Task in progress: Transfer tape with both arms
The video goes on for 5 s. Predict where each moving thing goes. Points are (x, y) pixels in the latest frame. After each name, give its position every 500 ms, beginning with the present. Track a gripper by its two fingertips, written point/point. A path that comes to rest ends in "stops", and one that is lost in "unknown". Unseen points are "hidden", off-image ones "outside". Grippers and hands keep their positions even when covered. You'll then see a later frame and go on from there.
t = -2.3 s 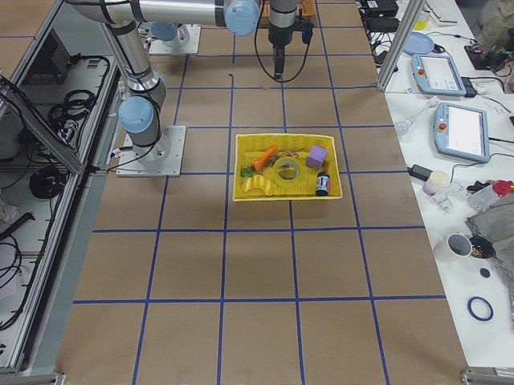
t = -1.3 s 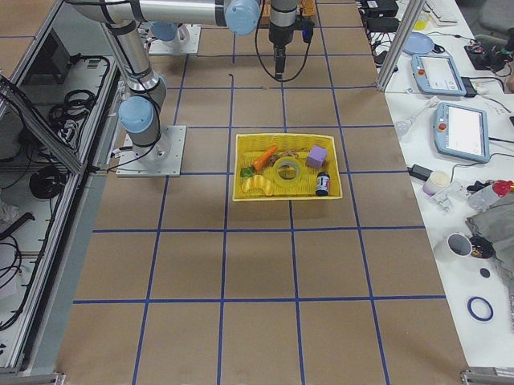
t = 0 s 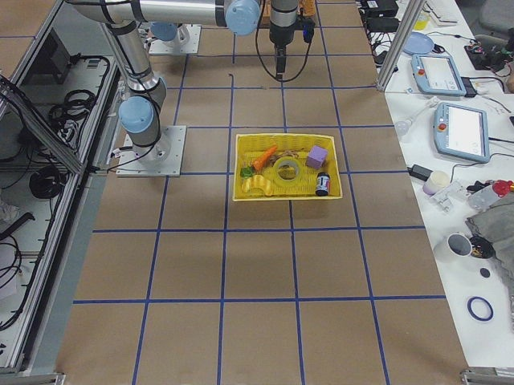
yellow tape roll: (287, 171) (287, 171) (287, 171) (287, 171) (287, 171) (287, 171) (287, 171) (287, 171) (289, 164) (290, 150) (285, 118)
robot's right gripper: (278, 61)/(279, 78) (277, 64)/(278, 81) (280, 75)/(279, 92) (288, 105)/(285, 124) (295, 131)/(292, 150) (289, 143)/(286, 162) (287, 148)/(284, 167) (286, 153)/(284, 167) (290, 156)/(289, 160) (294, 134)/(294, 139) (293, 99)/(293, 103)

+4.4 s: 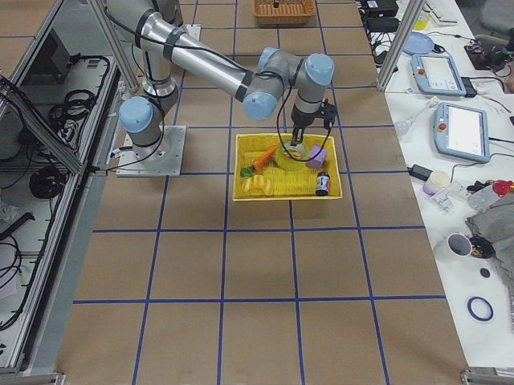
yellow tape roll: (291, 156) (286, 125) (282, 93) (275, 83) (268, 80) (261, 77) stops
robot's left gripper: outside/(276, 9) outside/(277, 7) outside/(278, 5) outside/(278, 6) outside/(277, 8) outside/(277, 8) outside/(277, 8) (276, 4)/(277, 12) (274, 23)/(275, 32) (270, 46)/(270, 55) (264, 58)/(264, 68)
robot's right gripper: (294, 141)/(293, 145) (294, 106)/(294, 110) (285, 80)/(284, 83) (273, 59)/(272, 62) (266, 60)/(264, 63) (261, 63)/(260, 67) (268, 56)/(263, 66) (284, 66)/(277, 80) (290, 79)/(283, 94) (287, 79)/(281, 94) (282, 83)/(276, 97)

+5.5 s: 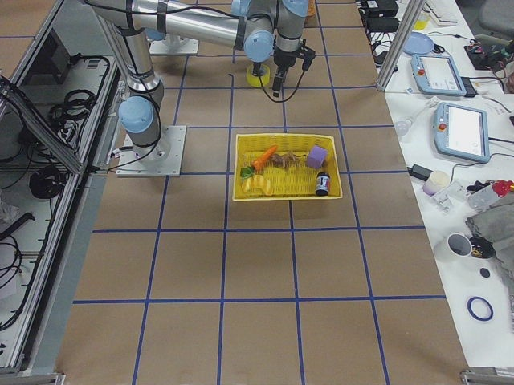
yellow tape roll: (258, 75) (259, 76) (262, 69) (265, 61) (269, 52) hidden hidden hidden hidden hidden hidden
robot's left gripper: (256, 68)/(254, 77) (261, 65)/(260, 72) (262, 66)/(261, 68) (265, 58)/(265, 61) (273, 31)/(272, 33) (274, 3)/(274, 5) outside outside (280, 0)/(280, 2) outside outside
robot's right gripper: (282, 82)/(276, 96) (282, 82)/(276, 96) (283, 82)/(277, 96) (283, 82)/(277, 96) (282, 83)/(276, 97) (283, 82)/(277, 96) (283, 75)/(277, 89) (281, 67)/(275, 83) stops

